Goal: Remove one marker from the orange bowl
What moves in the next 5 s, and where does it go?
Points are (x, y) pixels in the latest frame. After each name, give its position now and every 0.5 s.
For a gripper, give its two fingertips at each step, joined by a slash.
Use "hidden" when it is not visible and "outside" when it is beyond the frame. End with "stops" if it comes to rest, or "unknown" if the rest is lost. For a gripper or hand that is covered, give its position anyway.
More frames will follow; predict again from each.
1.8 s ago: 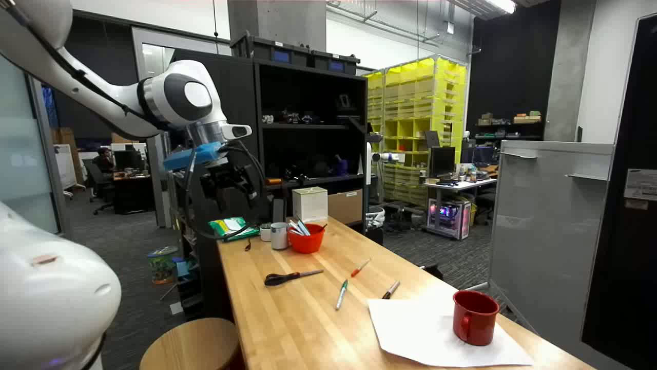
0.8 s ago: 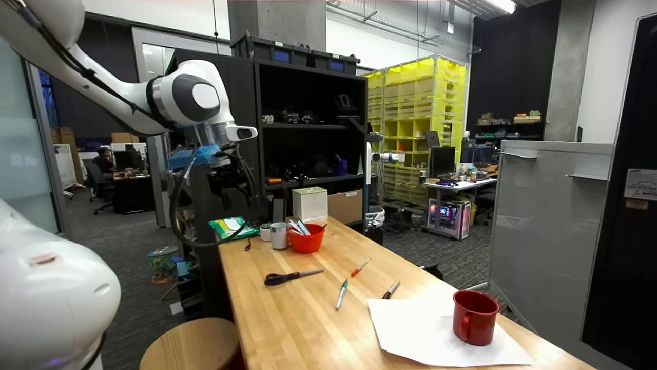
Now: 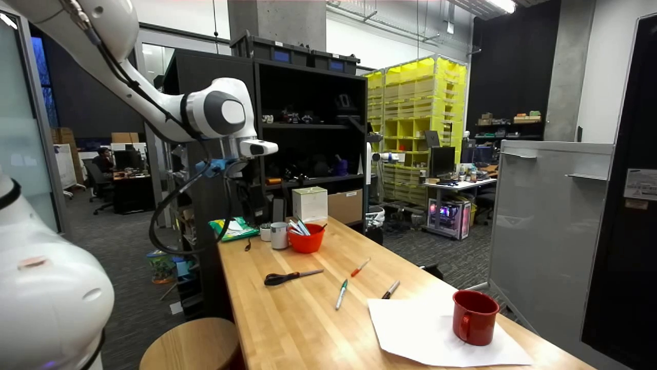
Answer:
gripper: (260, 226)/(250, 219) (260, 234)/(253, 225) (267, 238)/(261, 228) (269, 238)/(262, 227) (269, 238)/(263, 227) (279, 232)/(273, 217) (289, 227)/(284, 209) (300, 222)/(295, 205) (302, 222)/(298, 204) (302, 227)/(298, 209) (303, 229)/(299, 211)

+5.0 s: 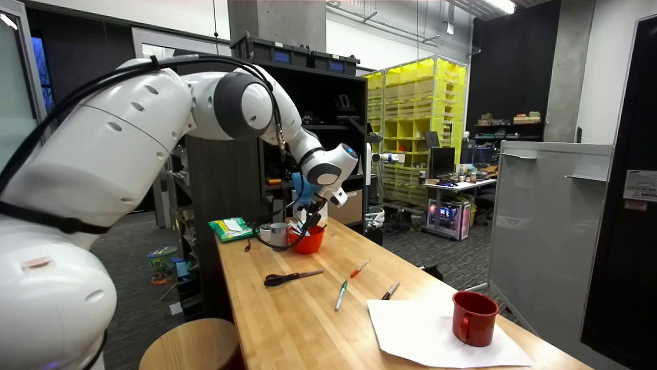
gripper: (303, 229)/(299, 211) (303, 226)/(298, 209) (301, 229)/(297, 213) (300, 229)/(296, 213) (298, 231)/(295, 215) (297, 232)/(294, 216) (298, 230)/(296, 214) (298, 228)/(297, 213) (297, 231)/(296, 218) (295, 236)/(295, 223) (293, 238)/(293, 226)

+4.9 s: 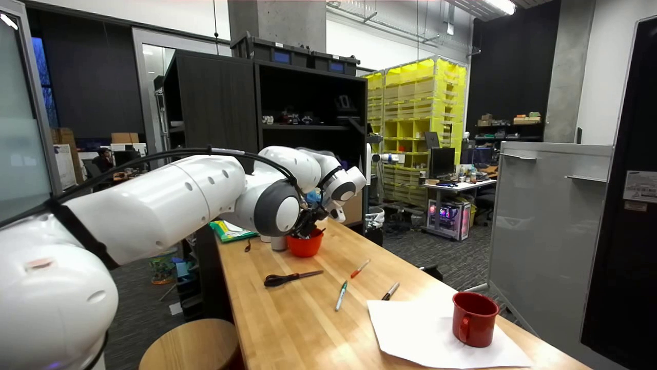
dark green marker: (302, 230) (302, 230) (302, 230) (302, 230) (303, 231) (305, 231) (305, 231) (306, 229) (307, 223) (308, 220) (311, 218)
gripper: (293, 238)/(293, 225) (292, 235)/(292, 229) (291, 231)/(291, 231) (291, 233)/(291, 228) (292, 236)/(292, 228) (291, 239)/(291, 233) (290, 237)/(290, 235) (289, 233)/(289, 231) (290, 227)/(289, 225) (292, 224)/(292, 222) (295, 224)/(295, 222)

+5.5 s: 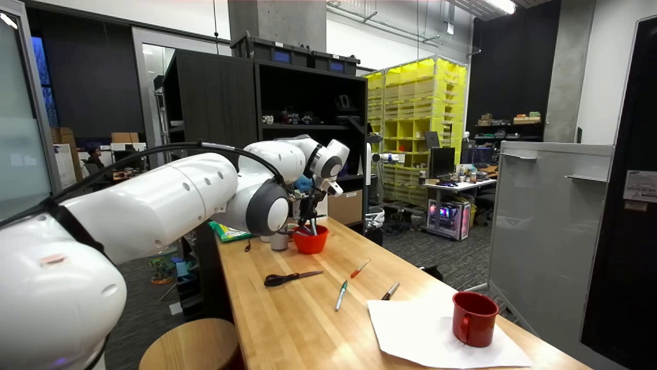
dark green marker: (313, 216) (313, 209) (316, 203) (319, 197) (327, 193) (343, 196) (359, 205) (366, 222) (368, 235) (368, 240) (362, 234)
gripper: (300, 224)/(299, 223) (301, 219)/(300, 217) (304, 214)/(303, 212) (308, 208)/(307, 206) (314, 201)/(313, 199) (332, 199)/(332, 196) (350, 208)/(350, 205) (351, 220)/(353, 218) (351, 239)/(353, 238) stops

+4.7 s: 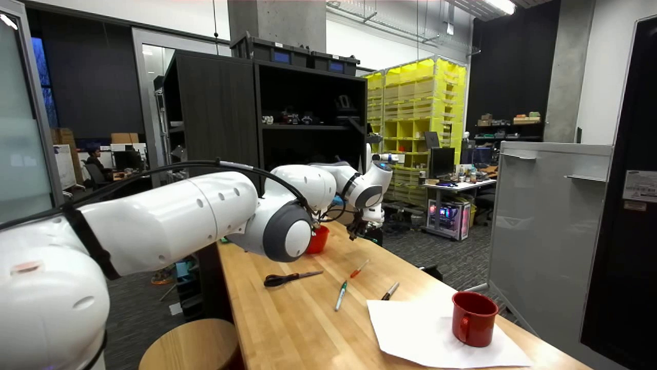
dark green marker: (364, 237) (361, 231) (355, 223) (354, 218) (355, 221) (358, 235) (358, 245) stops
gripper: (352, 238)/(354, 237) (350, 236)/(352, 234) (344, 226)/(345, 224) (342, 220)/(344, 218) (344, 223)/(345, 221) (345, 236)/(346, 234) (345, 245)/(346, 243) (343, 247)/(348, 239) (341, 249)/(349, 236) (347, 242)/(352, 229) (350, 221)/(353, 210)

